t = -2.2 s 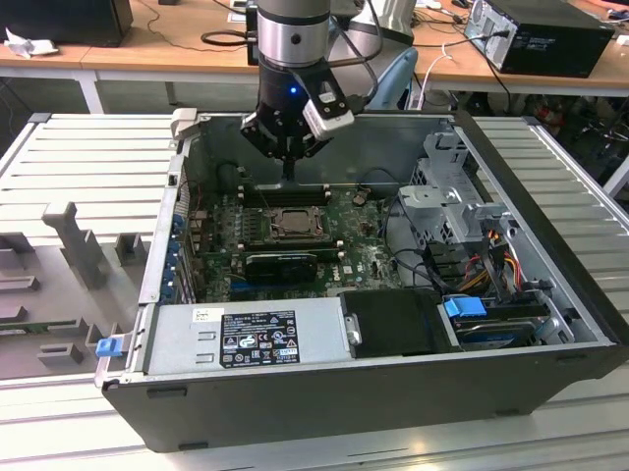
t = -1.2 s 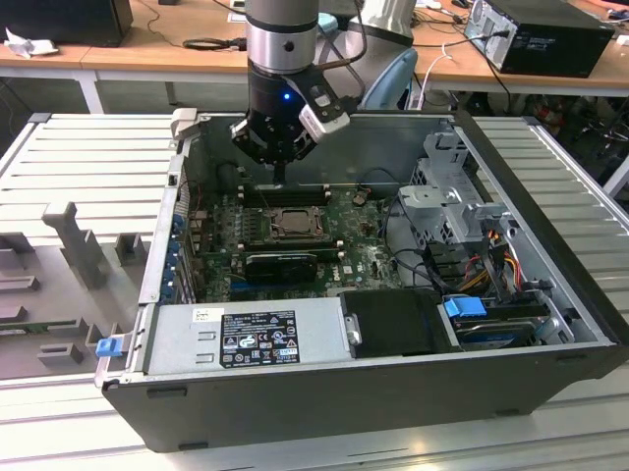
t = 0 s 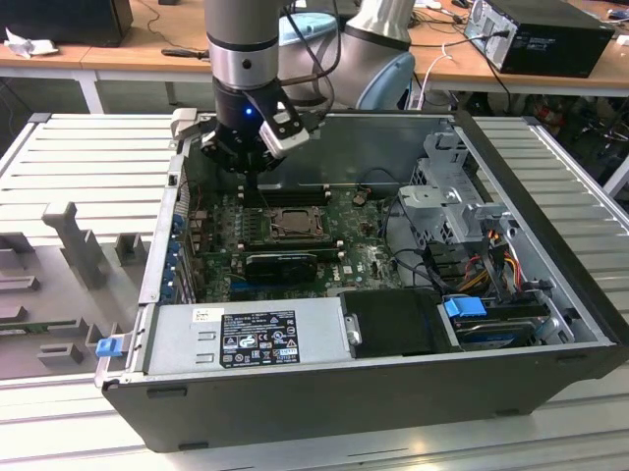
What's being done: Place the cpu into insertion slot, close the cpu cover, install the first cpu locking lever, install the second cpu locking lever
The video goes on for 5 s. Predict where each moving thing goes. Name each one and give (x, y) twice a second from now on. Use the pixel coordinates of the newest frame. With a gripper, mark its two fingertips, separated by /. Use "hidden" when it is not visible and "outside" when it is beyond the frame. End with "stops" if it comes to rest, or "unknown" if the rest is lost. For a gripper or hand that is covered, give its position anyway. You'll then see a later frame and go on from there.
first metal cpu locking lever: (264, 200) (264, 200) (264, 200) (264, 200) (264, 200) (265, 199) (267, 198) (268, 197) (284, 199) (290, 200) (290, 200)
gripper: (251, 193)/(251, 193) (247, 192)/(247, 192) (245, 189)/(244, 189) (245, 185)/(245, 185) (246, 185)/(246, 185) (251, 185)/(250, 185) (255, 185)/(254, 185) (261, 185)/(260, 186) (269, 186)/(269, 186) (282, 186)/(281, 186) (290, 188)/(289, 188)

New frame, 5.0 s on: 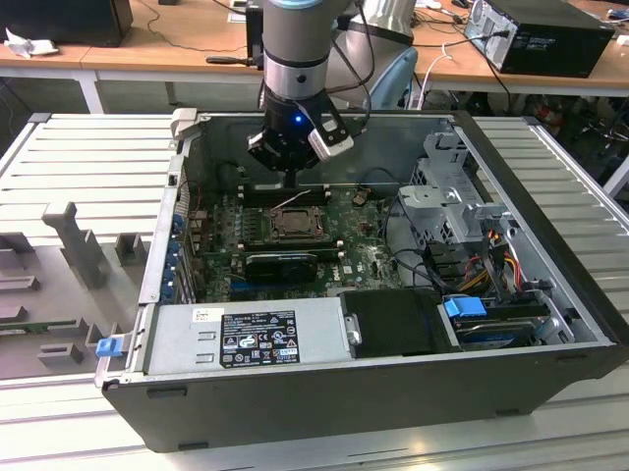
gripper: (290, 188)/(289, 188) (293, 193)/(292, 193) (295, 194)/(295, 194) (295, 195)/(295, 195) (296, 196)/(296, 196) (299, 197)/(299, 197) (302, 199)/(302, 199) stops

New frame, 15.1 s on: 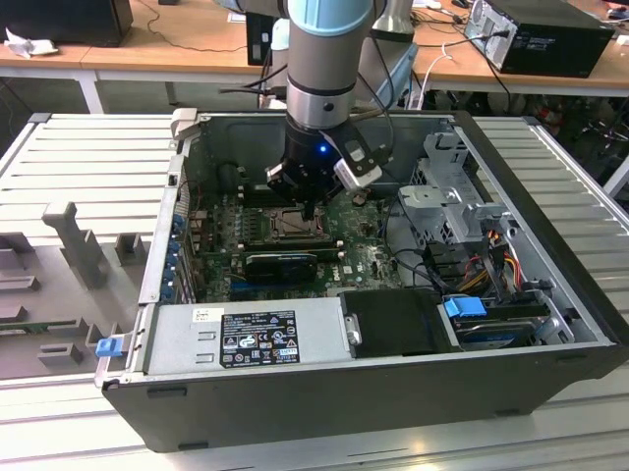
gripper: (308, 220)/(307, 220) (308, 219)/(308, 219) (308, 218)/(308, 218) (308, 219)/(308, 219) (308, 219)/(308, 219) (308, 220)/(308, 220) (309, 219)/(308, 219) (309, 223)/(309, 223) (309, 225)/(309, 225) (305, 230)/(305, 230) (295, 233)/(294, 233)

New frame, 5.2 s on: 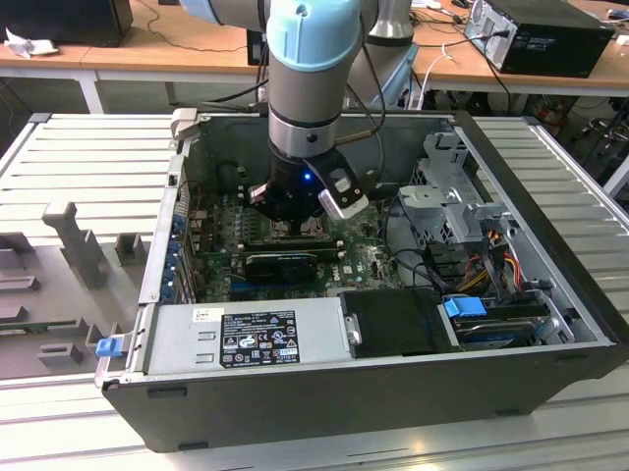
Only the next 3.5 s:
gripper: (294, 235)/(294, 235) (285, 235)/(285, 235) (280, 238)/(280, 238) (275, 240)/(275, 240) (273, 244)/(273, 244) (272, 243)/(271, 243) stops

